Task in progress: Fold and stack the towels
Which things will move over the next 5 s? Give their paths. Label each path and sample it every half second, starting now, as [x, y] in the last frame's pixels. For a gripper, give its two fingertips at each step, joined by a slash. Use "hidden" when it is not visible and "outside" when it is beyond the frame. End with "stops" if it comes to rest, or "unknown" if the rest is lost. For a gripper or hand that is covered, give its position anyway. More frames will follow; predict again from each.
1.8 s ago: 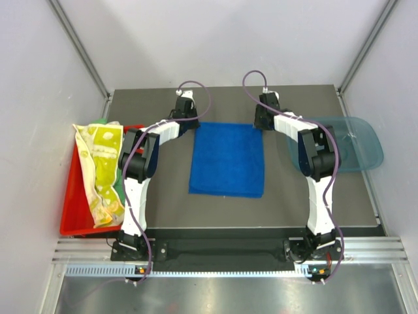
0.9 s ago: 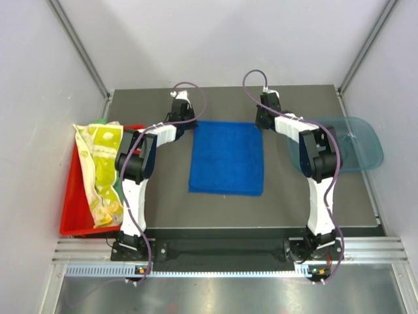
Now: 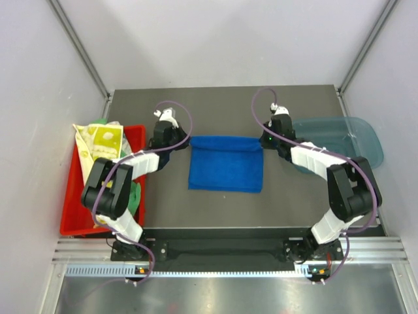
blue towel: [226, 164] [226, 168] [226, 171] [226, 171] [226, 171] [227, 171] [226, 171] [226, 171] [226, 171] [229, 170] [245, 164]
robot's left gripper: [190, 137]/[190, 137] [190, 152]/[190, 152] [189, 163]/[189, 163] [188, 172]/[188, 172] [184, 167]/[190, 166] [191, 178]/[193, 178] [188, 180]/[191, 179] [185, 166]/[190, 165] [182, 167]/[187, 167] [177, 170]/[183, 170] [172, 170]/[178, 170]
robot's right gripper: [261, 140]/[261, 140] [262, 157]/[262, 157] [264, 168]/[264, 168] [262, 176]/[264, 176] [263, 172]/[272, 173] [259, 185]/[267, 186] [258, 181]/[270, 182] [252, 173]/[266, 174] [249, 173]/[257, 173] [256, 168]/[257, 167] [271, 151]/[272, 151]

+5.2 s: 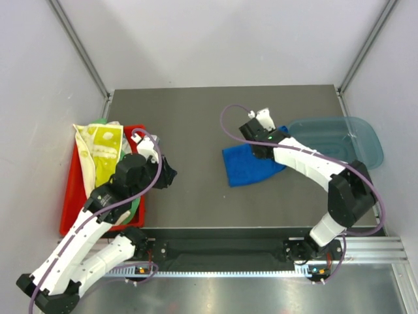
blue towel: [255, 161] [286, 150] [297, 148] [307, 145] [312, 145] [314, 146] [320, 148] [326, 149] [330, 150] stops
robot's left gripper: [170, 171]/[176, 172] [169, 173]/[176, 175] [164, 173]/[171, 174] [161, 173]/[169, 174] [161, 173]/[169, 174] [161, 173]/[169, 174] [161, 173]/[169, 174] [161, 173]/[169, 174] [161, 173]/[169, 175] [159, 172]/[168, 173] [136, 157]/[153, 151]
robot's right gripper: [280, 146]/[281, 145] [308, 136]/[309, 136] [325, 137]/[326, 137] [337, 135]/[338, 135] [343, 136]/[344, 136] [343, 140]/[344, 140] [346, 139]/[347, 139] [353, 140]/[354, 140] [350, 143]/[363, 144] [346, 112]/[363, 118] [265, 141]/[282, 142]

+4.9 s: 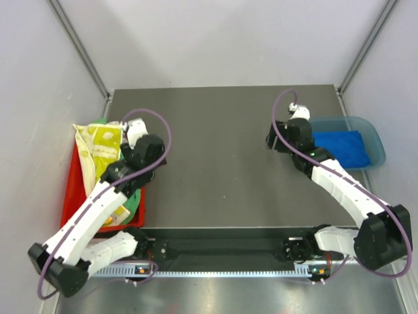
yellow crocodile-print towel: [102, 171] [102, 171] [102, 171] [102, 171] [102, 171] [102, 171] [103, 168] [107, 157] [132, 148] [189, 158] [224, 174]
robot's left gripper: [138, 159]/[156, 153] [104, 179]/[117, 168] [104, 187]/[114, 176] [109, 179]/[109, 179] [104, 183]/[112, 172] [108, 191]/[113, 185] [102, 176]/[102, 176] [101, 149]/[101, 149] [134, 120]/[134, 120] [212, 130]/[212, 130] [234, 190]/[234, 190]
robot's right gripper: [267, 138]/[285, 140] [255, 148]/[270, 148] [254, 151]/[269, 150] [254, 151]/[270, 151] [254, 151]/[269, 151] [253, 152]/[269, 152] [253, 152]/[269, 152] [253, 153]/[269, 153] [254, 153]/[269, 153] [260, 149]/[277, 150] [263, 150]/[280, 152]

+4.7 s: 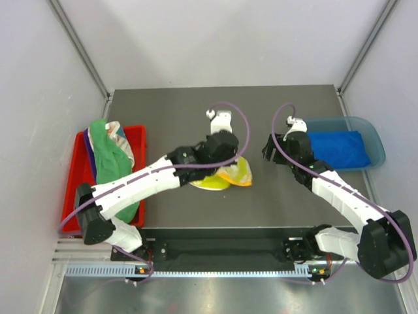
yellow crocodile-print towel: [222, 169] [225, 178] [227, 183] [226, 183] [226, 183] [225, 182] [226, 181] [229, 180] [228, 180] [226, 173] [225, 158]
robot's left gripper: [232, 151]/[232, 151] [224, 202]/[232, 203] [172, 165]/[181, 160] [166, 170]/[177, 164] [171, 168]/[174, 166] [172, 165]/[172, 165] [170, 150]/[174, 148] [179, 166]/[190, 161] [181, 159]/[184, 157] [184, 148]/[184, 148] [183, 121]/[183, 121]
robot's right gripper: [264, 150]/[282, 151] [253, 154]/[269, 154] [229, 143]/[244, 141] [218, 152]/[231, 148] [218, 152]/[225, 150] [222, 151]/[222, 151] [223, 133]/[223, 133] [224, 142]/[224, 142] [225, 143]/[225, 143] [230, 141]/[230, 141] [259, 111]/[259, 111]

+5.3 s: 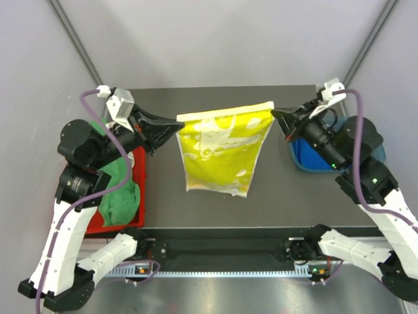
yellow crocodile-print towel: [224, 148] [223, 147] [229, 149] [227, 141] [228, 139] [227, 145] [227, 154] [227, 161] [227, 163] stops
robot's left gripper: [182, 122]/[182, 122] [180, 99]/[180, 99] [199, 100]/[199, 100] [199, 90]/[199, 90] [202, 91]/[202, 91] [201, 104]/[201, 104] [201, 125]/[201, 125] [201, 139]/[201, 139] [202, 152]/[202, 152] [201, 157]/[201, 157] [202, 163]/[202, 163]
robot's right gripper: [274, 108]/[274, 108] [273, 98]/[273, 98] [256, 95]/[257, 95] [255, 91]/[255, 91] [256, 89]/[256, 89] [256, 106]/[256, 106] [255, 126]/[255, 126] [256, 139]/[256, 139] [255, 149]/[255, 149] [258, 154]/[258, 154] [256, 163]/[256, 163]

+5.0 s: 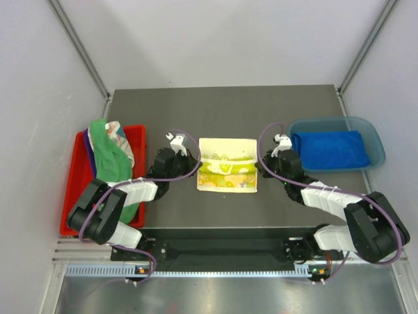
robot's left gripper: [202, 163]/[202, 163] [201, 171]/[203, 171] [195, 170]/[202, 171] [198, 162]/[204, 162] [207, 138]/[212, 137] [205, 141]/[209, 141] [205, 140]/[210, 139] [197, 137]/[204, 136] [199, 140]/[206, 139] [201, 138]/[205, 138] [202, 137]/[202, 137]
robot's right gripper: [256, 163]/[256, 163] [256, 168]/[256, 168] [257, 171]/[262, 171] [255, 166]/[262, 167] [236, 140]/[238, 140] [246, 140]/[248, 140] [252, 137]/[256, 138] [255, 134]/[260, 135] [253, 141]/[258, 142] [252, 139]/[257, 140] [253, 138]/[253, 138]

